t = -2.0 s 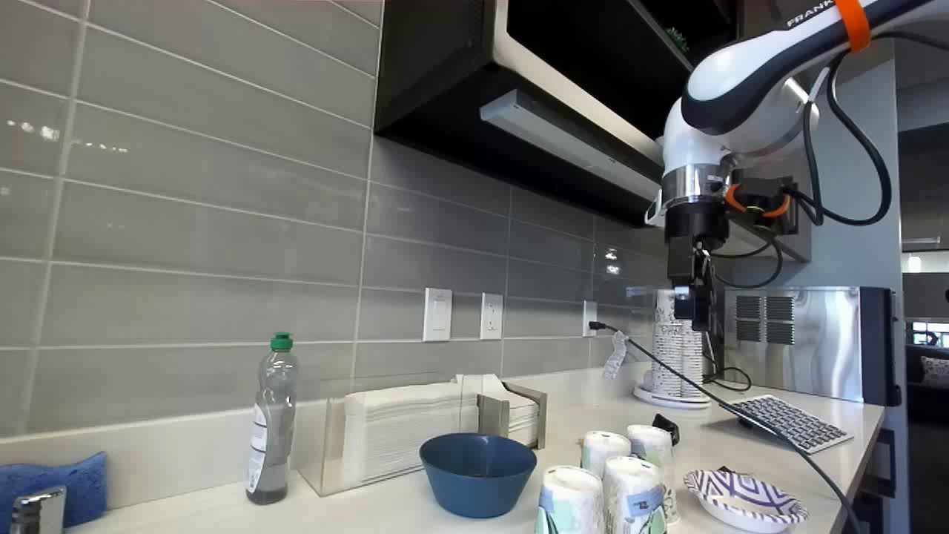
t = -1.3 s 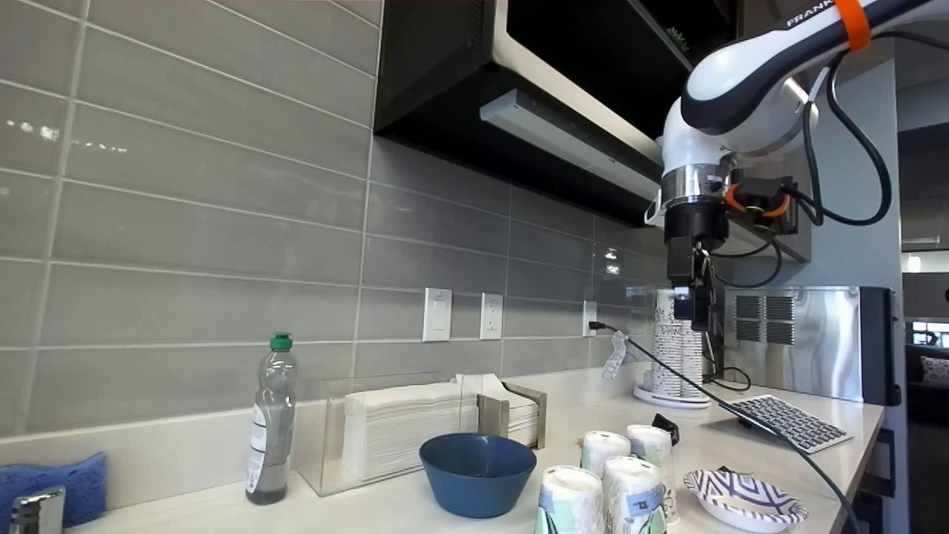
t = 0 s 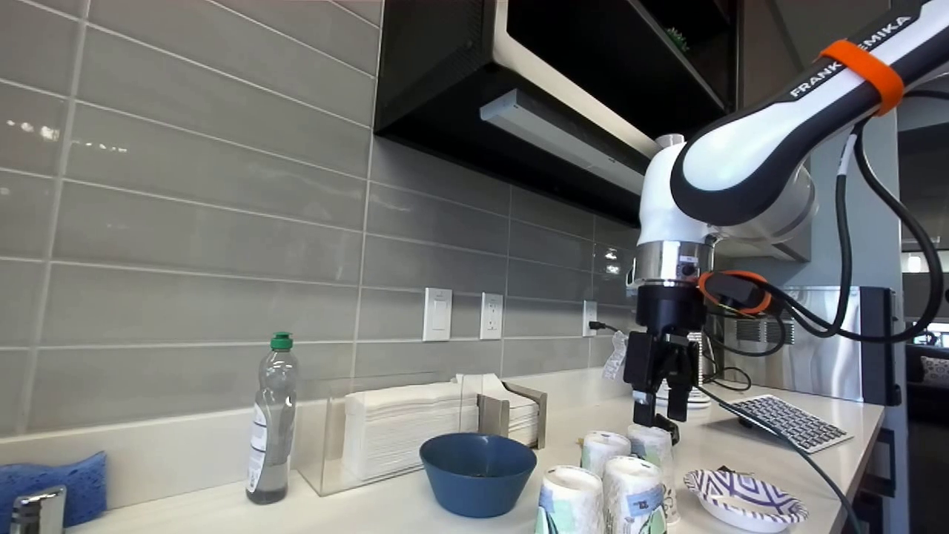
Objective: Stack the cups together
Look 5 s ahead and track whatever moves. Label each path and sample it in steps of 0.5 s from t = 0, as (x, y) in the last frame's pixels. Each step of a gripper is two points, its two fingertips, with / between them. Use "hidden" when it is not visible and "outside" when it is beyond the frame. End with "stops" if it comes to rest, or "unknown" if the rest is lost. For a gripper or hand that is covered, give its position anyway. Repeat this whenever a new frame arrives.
patterned paper cup: (635, 510) (635, 510) (635, 510) (638, 510) (638, 507) (643, 484) (655, 419) (661, 368) (646, 374) (632, 382) (626, 390)
gripper: (677, 420)/(646, 425) (680, 431)/(649, 437) (679, 451)/(648, 460) (668, 465)/(650, 471) (652, 465)/(650, 466) (661, 458)/(660, 459) (691, 381)/(691, 381) (676, 322)/(675, 322) (660, 328)/(659, 329) (642, 344)/(641, 344) (638, 353)/(638, 353)

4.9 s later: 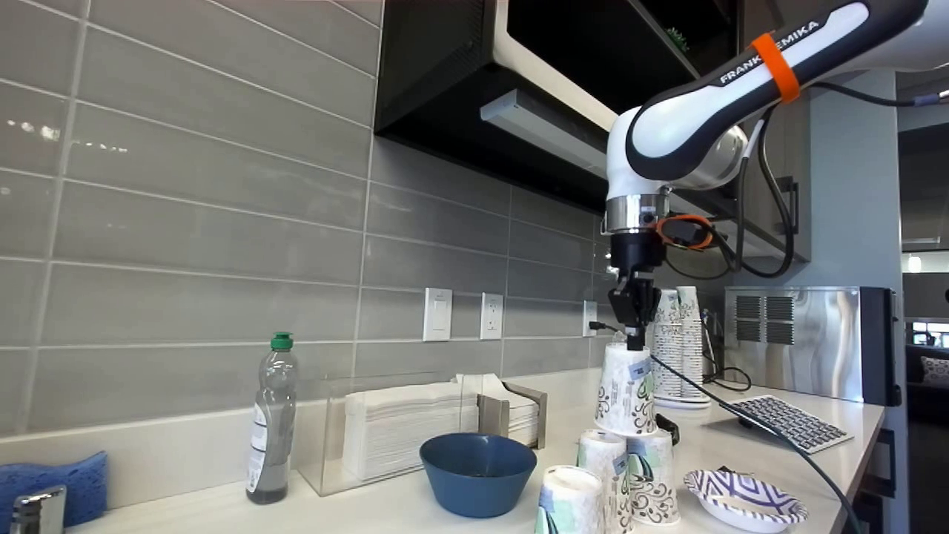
patterned paper cup: (569, 521) (569, 521) (569, 521) (569, 521) (569, 521) (569, 521) (569, 521) (569, 521) (571, 520) (575, 515) (581, 505)
gripper: (638, 351)/(637, 351) (638, 353)/(637, 353) (642, 355)/(635, 358) (637, 335)/(615, 340) (621, 340)/(591, 340) (607, 400)/(575, 400) (602, 443)/(571, 447) (602, 455)/(574, 461) (599, 467)/(583, 472) (593, 473)/(591, 474) (597, 465)/(597, 465)

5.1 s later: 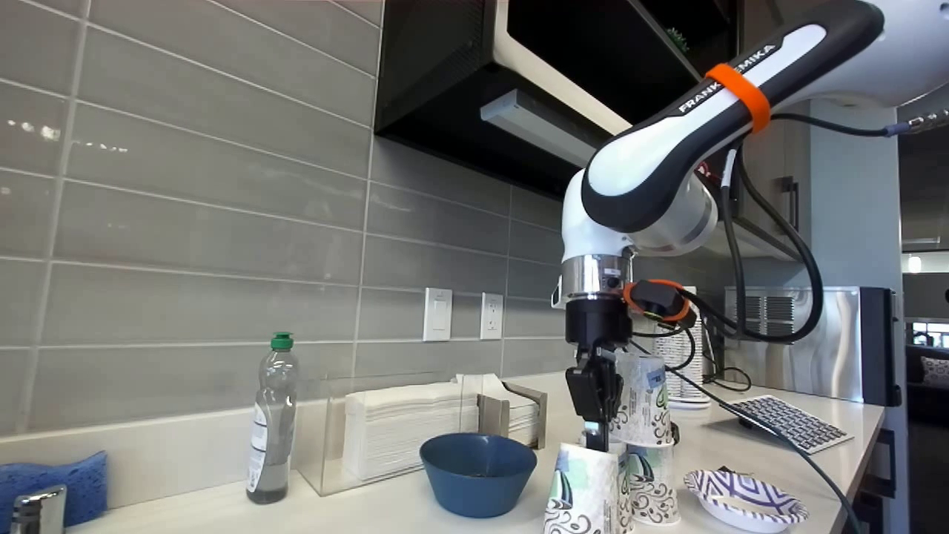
patterned paper cup: (583, 503) (590, 460) (598, 380) (624, 295) (649, 268) (652, 291) (644, 312) (643, 329) (640, 374) (639, 392) (639, 392)
gripper: (600, 457)/(599, 457) (608, 413)/(608, 413) (617, 334)/(616, 334) (647, 252)/(646, 252) (673, 232)/(672, 232) (675, 257)/(674, 257) (664, 278)/(663, 278) (663, 288)/(663, 288) (666, 293)/(660, 294) (671, 294)/(645, 295) (664, 328)/(628, 329)

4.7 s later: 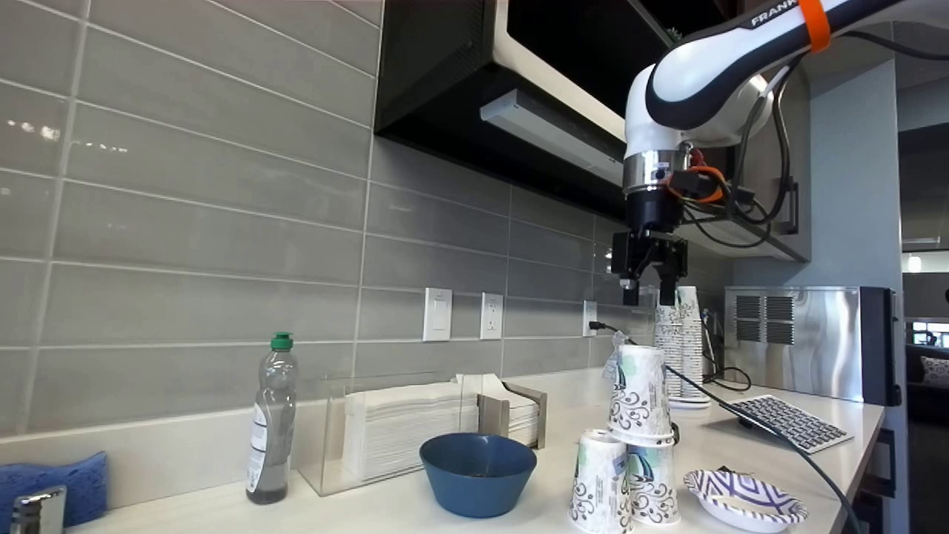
patterned paper cup: (639, 400) (639, 400) (639, 400) (639, 400) (641, 401) (645, 401) (641, 389) (625, 376) (613, 387) (600, 401) (598, 412)
patterned paper cup: (639, 392) (639, 392) (639, 392) (639, 392) (641, 392) (645, 392) (641, 380) (625, 367) (613, 378) (600, 392) (598, 403)
gripper: (667, 306)/(633, 308) (665, 335)/(630, 336) (670, 341)/(636, 343) (674, 346)/(642, 348) (666, 355)/(653, 356) (660, 355)/(660, 355) (658, 344)/(657, 344) (642, 330)/(642, 330) (629, 340)/(628, 340) (612, 352)/(612, 352) (610, 364)/(609, 364)

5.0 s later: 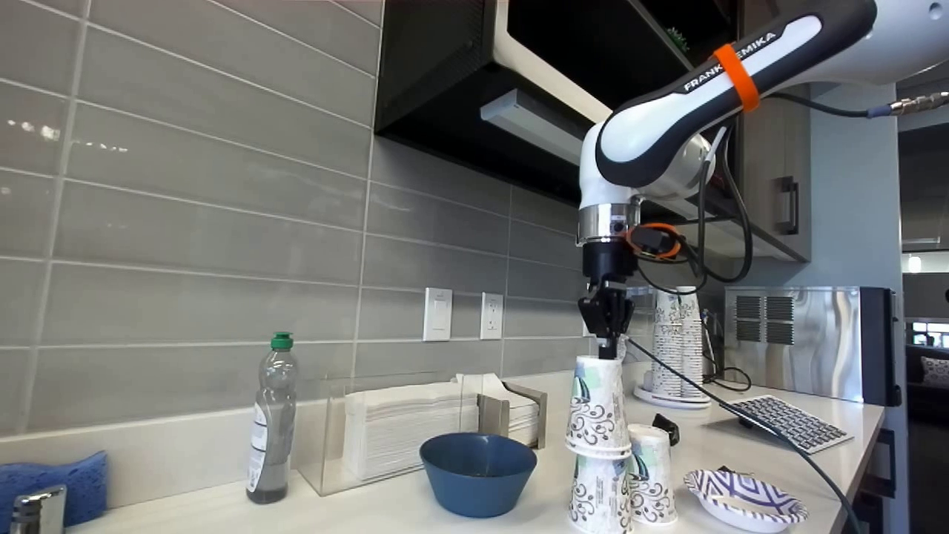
patterned paper cup: (598, 412) (600, 471) stops
patterned paper cup: (598, 403) (600, 462) stops
patterned paper cup: (647, 475) (647, 475) (647, 475) (647, 475) (647, 475) (648, 475) (649, 475) (653, 475) (656, 470) (659, 431) (651, 370)
gripper: (610, 364)/(609, 364) (621, 365)/(605, 368) (654, 378)/(622, 384) (667, 385)/(633, 391) (688, 398)/(653, 405) (695, 416)/(659, 423) (691, 427)/(663, 432) (679, 434)/(669, 436) (674, 434)/(673, 434) (679, 402)/(678, 402) (673, 335)/(672, 335)

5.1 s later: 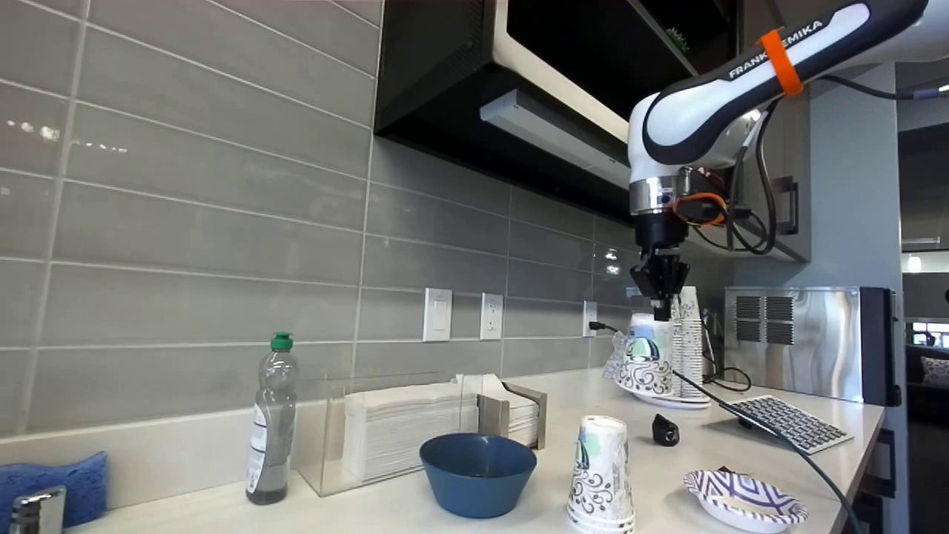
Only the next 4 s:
patterned paper cup: (647, 355) (624, 344) (623, 344) (613, 352) (605, 366) (604, 373) (603, 393) (602, 433) (602, 457)
gripper: (665, 322)/(664, 322) (641, 309)/(640, 309) (639, 309)/(638, 309) (626, 312)/(626, 312) (621, 328)/(620, 328) (618, 334)/(617, 334) (618, 341)/(617, 341) (620, 344)/(615, 346) (625, 334)/(608, 338)

